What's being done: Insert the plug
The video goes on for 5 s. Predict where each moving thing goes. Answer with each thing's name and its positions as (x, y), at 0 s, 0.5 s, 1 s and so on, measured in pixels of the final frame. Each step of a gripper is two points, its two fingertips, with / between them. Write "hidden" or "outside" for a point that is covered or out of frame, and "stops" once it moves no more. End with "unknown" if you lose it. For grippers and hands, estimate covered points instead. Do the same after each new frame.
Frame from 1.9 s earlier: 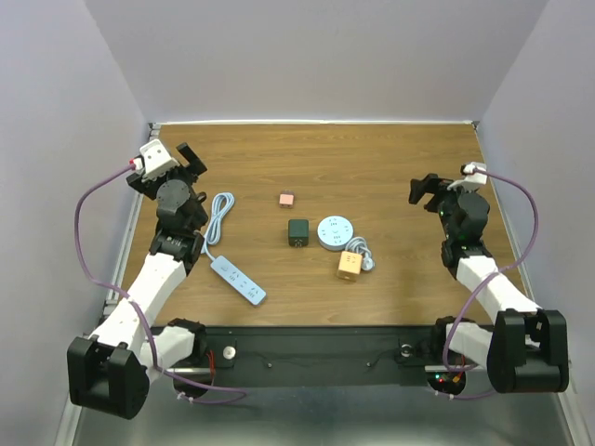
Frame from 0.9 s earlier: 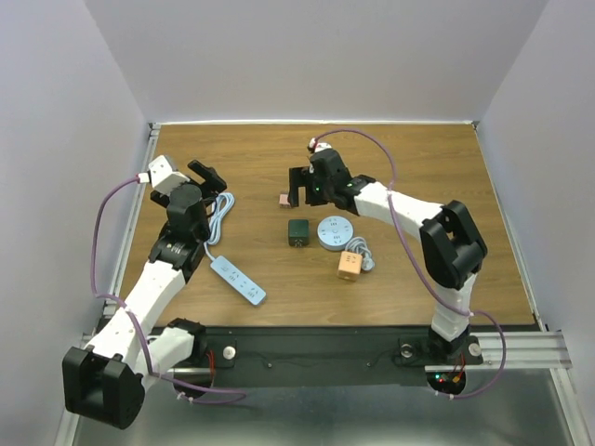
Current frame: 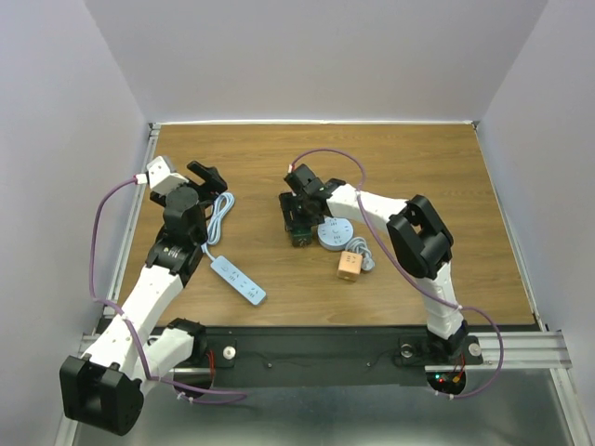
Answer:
dark green cube adapter: (301, 232) (292, 208) (284, 167) (288, 173) (293, 179) (295, 185) (296, 192) (296, 195) (296, 197) (308, 180) (319, 167)
robot's left gripper: (188, 185)/(213, 168) (219, 181)/(245, 173) (257, 177)/(280, 179) (275, 176)/(296, 181) (283, 179)/(299, 182) (279, 184)/(296, 196) (285, 188)/(302, 202) (286, 189)/(303, 204) (287, 192)/(304, 208) (271, 191)/(298, 206) (216, 209)/(247, 201)
robot's right gripper: (288, 228)/(306, 225) (280, 202)/(299, 200) (272, 155)/(291, 156) (274, 164)/(292, 166) (279, 170)/(297, 171) (294, 165)/(311, 163) (292, 184)/(303, 183) (292, 194)/(299, 194) (293, 197)/(299, 197) (303, 177)/(314, 176) (313, 168)/(326, 166)

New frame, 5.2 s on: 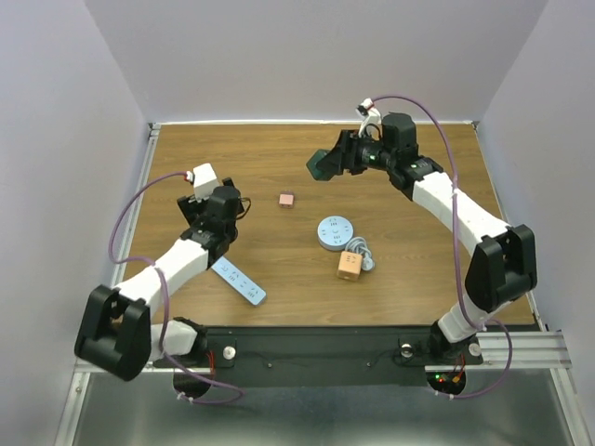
dark green cube adapter: (322, 164) (326, 160) (330, 155) (335, 158) (341, 166) (339, 176) (321, 193) (304, 210) (289, 223) (279, 235) (274, 240)
long light blue power strip: (238, 280) (239, 280) (240, 280) (249, 274) (267, 247) (272, 237) stops
robot's left gripper: (197, 210)/(227, 198) (199, 220)/(222, 213) (210, 219)/(218, 218) (232, 208)/(237, 208) (275, 176)/(280, 176) (286, 169)/(291, 170) (280, 164)/(299, 167) (250, 143)/(276, 141) (252, 185)/(275, 181) (259, 194)/(281, 191) (264, 203)/(282, 202)
robot's right gripper: (316, 164)/(329, 162) (324, 156)/(337, 152) (326, 155)/(339, 151) (329, 157)/(343, 153) (336, 169)/(350, 161) (334, 179)/(348, 169) (319, 197)/(329, 183) (301, 219)/(306, 201) (281, 233)/(284, 214) (276, 241)/(279, 222) (269, 250)/(271, 231)

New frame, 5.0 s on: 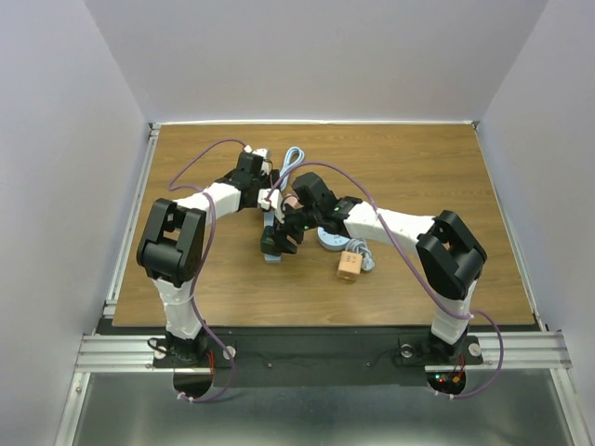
dark green cube adapter: (273, 241) (274, 241) (273, 242) (272, 242) (269, 241) (269, 241) (270, 241) (272, 240) (276, 237) (286, 226) (306, 215)
robot's left gripper: (264, 203)/(282, 201) (267, 205)/(281, 205) (268, 202)/(282, 202) (270, 201)/(283, 202) (272, 200)/(285, 201) (273, 199)/(286, 201) (274, 199)/(285, 202) (274, 199)/(285, 203) (274, 199)/(285, 203) (271, 194)/(286, 197) (261, 181)/(282, 182)
robot's right gripper: (269, 250)/(272, 231) (270, 251)/(272, 231) (268, 252)/(271, 233) (268, 252)/(271, 233) (265, 250)/(267, 230) (267, 250)/(269, 230) (269, 249)/(272, 229) (270, 249)/(272, 229) (280, 245)/(282, 225) (285, 239)/(288, 219) (305, 229)/(314, 210)

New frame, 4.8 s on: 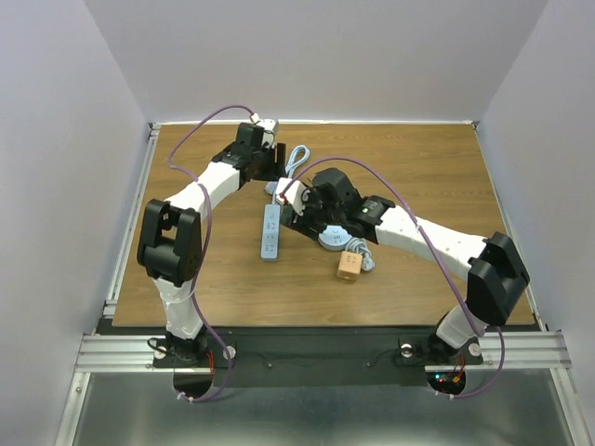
dark green cube adapter: (295, 216) (319, 214) (320, 211) (322, 210) (324, 215) (324, 219) (312, 223) (297, 227) (284, 234) stops
long light blue power strip: (271, 232) (271, 232) (271, 232) (270, 232) (272, 231) (282, 231) (285, 232) stops
small pink plug: hidden (294, 202) (294, 202) (294, 202) (298, 203) (309, 205) hidden hidden hidden hidden hidden
robot's left gripper: (266, 174)/(286, 176) (261, 203)/(284, 205) (260, 210)/(284, 213) (266, 218)/(280, 221) (275, 216)/(289, 222) (289, 217)/(300, 225) (286, 210)/(307, 218) (251, 189)/(274, 188) (245, 186)/(268, 184) stops
robot's right gripper: (294, 229)/(300, 208) (316, 219)/(328, 202) (317, 216)/(330, 199) (316, 216)/(329, 199) (321, 230)/(332, 212) (321, 231)/(331, 213) (315, 234)/(324, 216) (299, 239)/(306, 222) (286, 248)/(293, 231) stops

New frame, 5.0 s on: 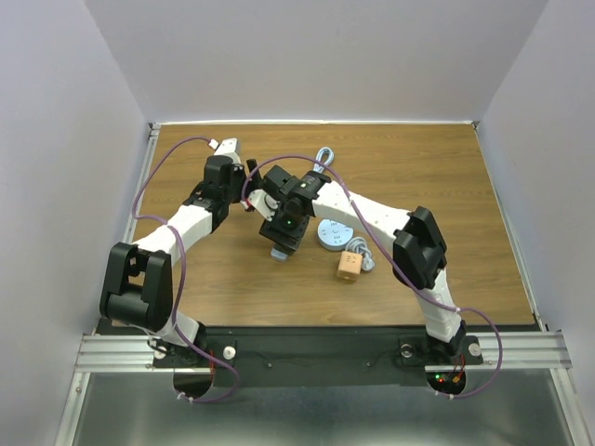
dark green cube adapter: (284, 238) (283, 239) (282, 240) (281, 240) (280, 240) (279, 240) (278, 241) stops
robot's left gripper: (242, 188)/(266, 185) (239, 190)/(263, 187) (244, 188)/(267, 185) (246, 188)/(269, 186) (237, 187)/(261, 182) (227, 187)/(250, 180) (224, 187)/(247, 180) (220, 187)/(243, 179) stops
robot's right gripper: (287, 252)/(294, 234) (285, 252)/(292, 234) (284, 253)/(290, 235) (283, 253)/(290, 235) (282, 253)/(289, 235) (281, 254)/(288, 236) (280, 255)/(286, 236) (277, 256)/(283, 238) (273, 254)/(280, 236) (266, 255)/(276, 233) (257, 237)/(271, 209)

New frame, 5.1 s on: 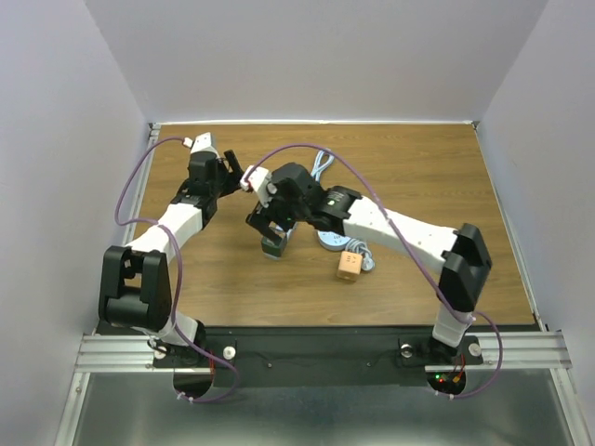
small pink plug: hidden (312, 205) (312, 205) (312, 205) (312, 205) (312, 205) (321, 196) (335, 179) (341, 166) stops
robot's left gripper: (222, 182)/(245, 174) (282, 160)/(306, 161) (311, 184)/(334, 190) (303, 192)/(325, 197) (303, 195)/(323, 201) (307, 199)/(319, 203) (329, 185)/(342, 184) (340, 167)/(348, 160) (337, 163)/(344, 154) (335, 165)/(342, 156) (332, 165)/(338, 156)
robot's right gripper: (263, 229)/(279, 201) (349, 198)/(378, 188) (369, 195)/(400, 194) (365, 194)/(394, 192) (364, 194)/(393, 193) (359, 199)/(387, 195) (341, 192)/(365, 184) (332, 178)/(357, 170) (327, 177)/(350, 170) (331, 172)/(350, 166) (331, 169)/(340, 165)

